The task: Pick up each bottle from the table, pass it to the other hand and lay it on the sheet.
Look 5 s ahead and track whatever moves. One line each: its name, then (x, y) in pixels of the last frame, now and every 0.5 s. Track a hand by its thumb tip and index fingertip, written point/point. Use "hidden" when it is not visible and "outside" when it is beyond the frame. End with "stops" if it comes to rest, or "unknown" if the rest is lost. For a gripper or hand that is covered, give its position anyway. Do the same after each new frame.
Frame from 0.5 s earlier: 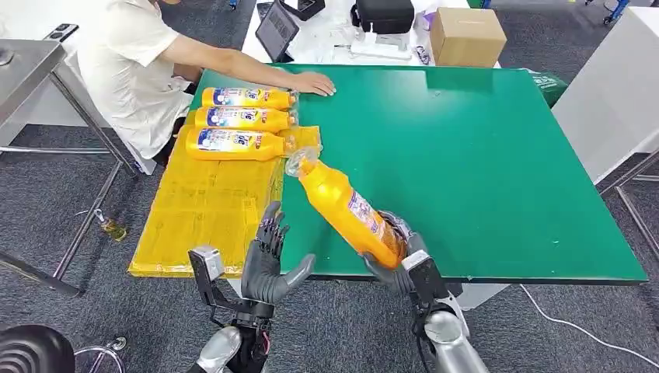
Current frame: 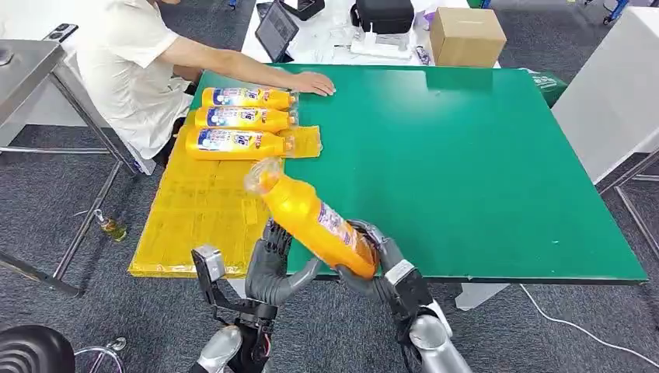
orange detergent bottle: (314, 222) (306, 231) (298, 241) (290, 250) (274, 223) (264, 205) (278, 216) (276, 213) (270, 216) (272, 224) (272, 224)
left robot hand: (318, 261)/(279, 210) (316, 265)/(276, 218) (315, 270)/(274, 225) (313, 274)/(271, 233) (295, 245)/(250, 209) (282, 226)/(243, 191) (287, 238)/(282, 194) (282, 237)/(282, 192) (274, 240)/(279, 192) (275, 248)/(280, 190) (294, 252)/(295, 192)
right robot hand: (340, 268)/(350, 222) (331, 281)/(340, 224) (323, 293)/(330, 226) (314, 306)/(320, 228) (391, 275)/(421, 199) (455, 248)/(502, 175) (464, 241)/(498, 176) (446, 238)/(474, 180) (439, 236)/(464, 184) (436, 236)/(458, 186) (437, 238)/(459, 190)

